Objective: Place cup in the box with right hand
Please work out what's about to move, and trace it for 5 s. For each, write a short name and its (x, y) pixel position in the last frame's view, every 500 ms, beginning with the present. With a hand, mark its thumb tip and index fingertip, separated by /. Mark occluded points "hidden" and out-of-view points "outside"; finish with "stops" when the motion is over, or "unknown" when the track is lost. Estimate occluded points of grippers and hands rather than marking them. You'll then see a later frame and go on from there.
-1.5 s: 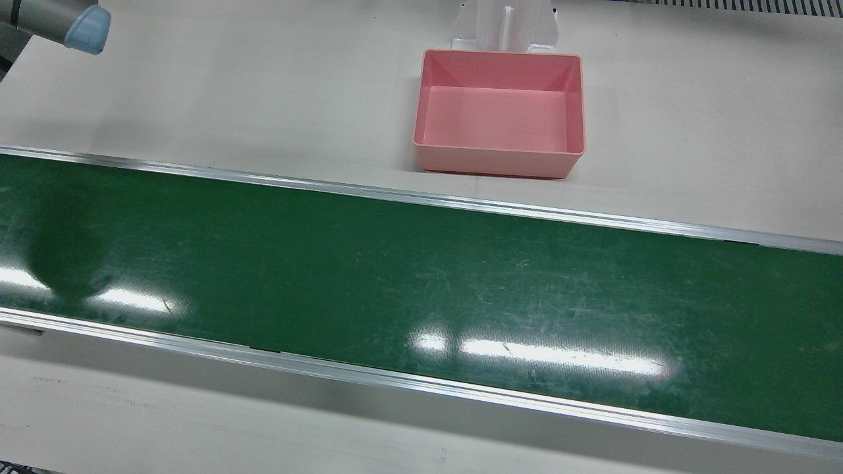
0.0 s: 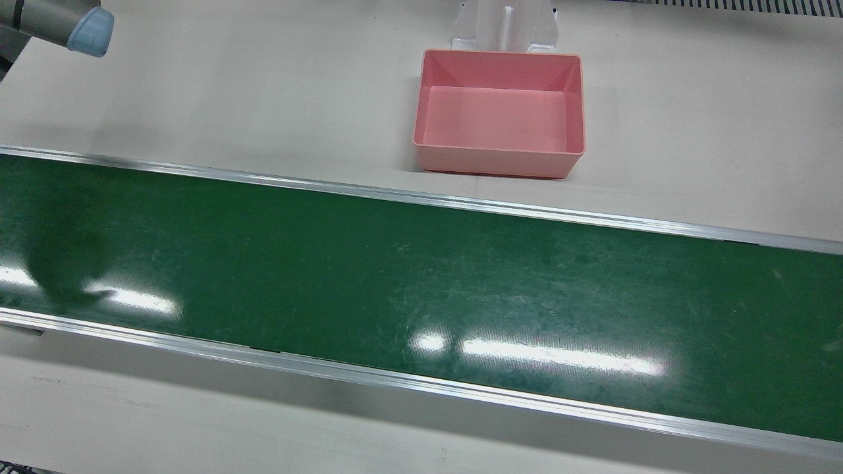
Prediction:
light blue plastic cup: hidden hidden hidden (829, 365) (802, 356) (775, 347) (732, 339) (680, 331) (630, 323) (581, 315) (531, 307)
five-fingered robot hand: outside outside outside outside outside outside outside (32, 180)/(0, 279) (41, 178)/(0, 280) (50, 176)/(0, 280) (58, 175)/(0, 281)

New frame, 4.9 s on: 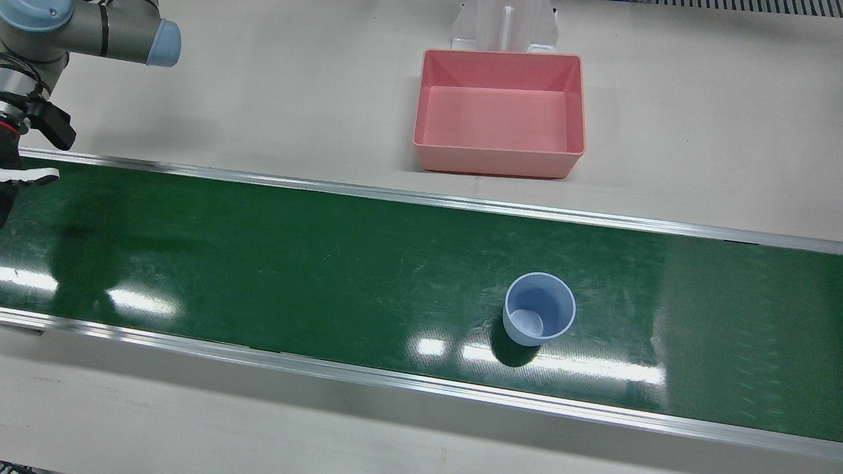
light blue plastic cup: (539, 308) (490, 302) (440, 295) (392, 288) (347, 282) (301, 275) (257, 269) (213, 264) (170, 258) (131, 253) (95, 247)
five-fingered robot hand: (58, 174)/(0, 280) (59, 179)/(0, 284) (61, 185)/(0, 287) (64, 188)/(2, 289) (75, 181)/(13, 288) (85, 174)/(23, 287) (92, 171)/(31, 287) (96, 171)/(36, 287) (100, 173)/(41, 286) (106, 178)/(48, 282) (108, 181)/(50, 281)

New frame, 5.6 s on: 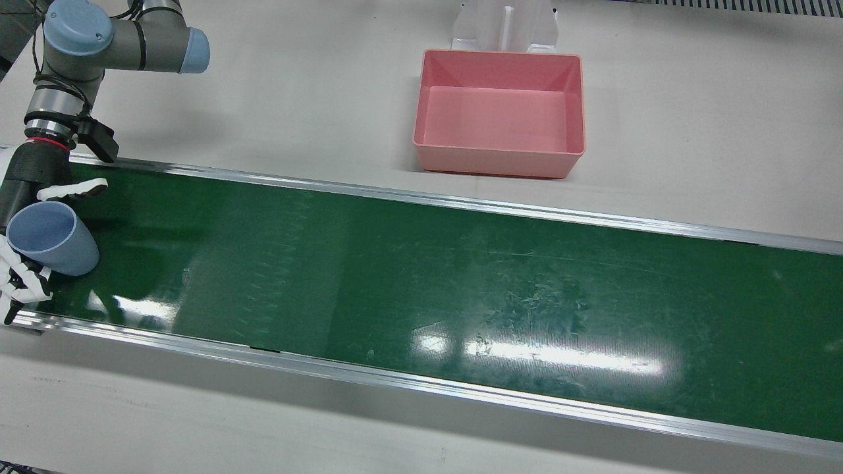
light blue plastic cup: (53, 237) (54, 230) (88, 206) (178, 152) (280, 104) (417, 70) (469, 61) (467, 68) (464, 75) (461, 81) (458, 87)
five-fingered robot hand: (107, 183)/(49, 282) (105, 208)/(63, 267) (128, 201)/(109, 237) (195, 137)/(212, 179) (278, 81)/(322, 124) (411, 46)/(453, 80) (468, 35)/(506, 79) (475, 39)/(508, 108) (408, 48)/(420, 139) (315, 59)/(300, 172) (236, 68)/(198, 199)

